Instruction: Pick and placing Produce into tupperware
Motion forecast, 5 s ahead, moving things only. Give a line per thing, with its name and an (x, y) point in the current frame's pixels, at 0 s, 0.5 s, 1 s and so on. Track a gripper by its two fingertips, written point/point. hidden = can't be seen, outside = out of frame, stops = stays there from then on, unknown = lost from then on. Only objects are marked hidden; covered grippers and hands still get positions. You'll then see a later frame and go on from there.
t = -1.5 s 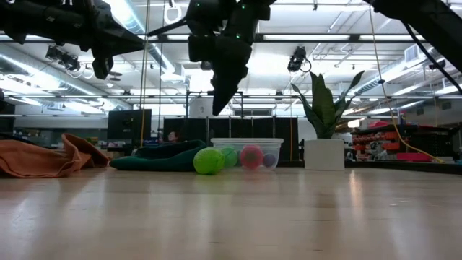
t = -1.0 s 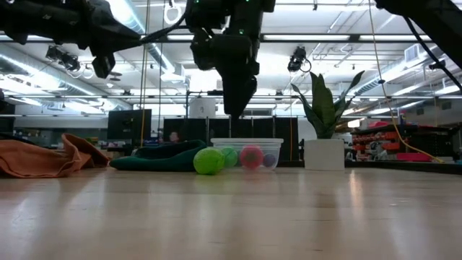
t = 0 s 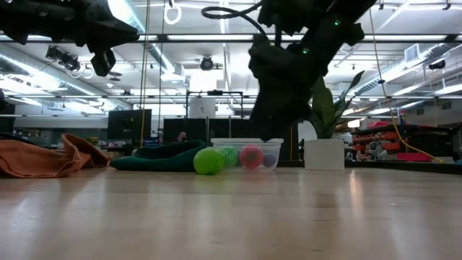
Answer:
green toy cucumber: (209, 161) (209, 161) (209, 161) (209, 161) (201, 161) (188, 161) (187, 160) (191, 129) (209, 116) (233, 127) (258, 138)
robot's right gripper: (246, 127)/(258, 138) (227, 137)/(247, 145) (215, 131)/(236, 141) (212, 127)/(233, 138) (188, 139)/(210, 150) (172, 160)/(195, 167) (177, 161)/(190, 165) (176, 132)/(189, 137) (207, 94)/(217, 97) (246, 129)/(255, 129) (254, 140)/(264, 141)

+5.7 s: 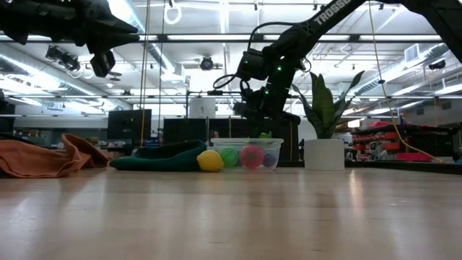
green toy cucumber: (258, 142) (253, 157) stops
yellow lemon: (210, 161) (210, 161) (210, 161) (210, 161) (210, 161) (210, 161) (210, 161) (214, 161) (217, 161) (211, 139) (207, 116)
robot's right gripper: (251, 145)/(264, 146) (247, 138)/(260, 140) (212, 94)/(219, 99) (209, 93)/(207, 95) (209, 127)/(205, 128) (211, 150)/(205, 143) (212, 152)/(206, 145) (211, 165)/(205, 158) (215, 167)/(210, 161) (214, 160)/(211, 156) (199, 115)/(199, 112)

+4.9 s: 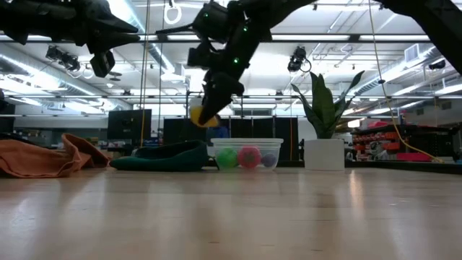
yellow lemon: (204, 116) (219, 116) (246, 126) (250, 130) (255, 135) (256, 136) (257, 141) (257, 145) (258, 148) stops
robot's right gripper: (200, 120)/(199, 118) (216, 118)/(219, 115) (242, 128)/(247, 126) (252, 138)/(258, 136) (251, 138)/(257, 136) (250, 138)/(257, 137) (249, 138)/(256, 137) (249, 138)/(256, 137) (241, 120)/(244, 120) (250, 73)/(250, 73) (295, 30)/(295, 30)

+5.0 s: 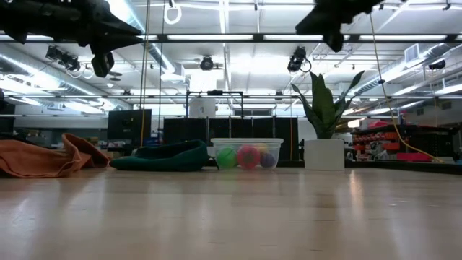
robot's left gripper: (142, 40)/(141, 34) (144, 44)/(144, 38) (145, 45)/(145, 41) (145, 47)/(145, 43) (144, 52)/(144, 47) (142, 59)/(143, 53) (141, 62)/(142, 56) stops
robot's right gripper: (295, 30)/(295, 30) outside outside (376, 30)/(376, 30) (366, 36)/(366, 36) (356, 45)/(356, 45) (354, 51)/(354, 51) (356, 47)/(356, 47) (359, 64)/(359, 64) (367, 66)/(367, 66) (367, 71)/(367, 71)

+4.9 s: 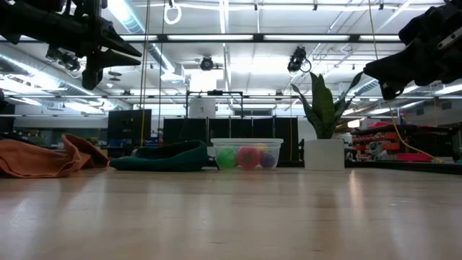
robot's left gripper: (140, 63)/(142, 56) (141, 60)/(142, 54) (146, 35)/(146, 35) (139, 22)/(139, 22) (118, 5)/(118, 5) (115, 7)/(115, 7) (116, 19)/(116, 19) (118, 52)/(118, 52) (116, 63)/(116, 63) stops

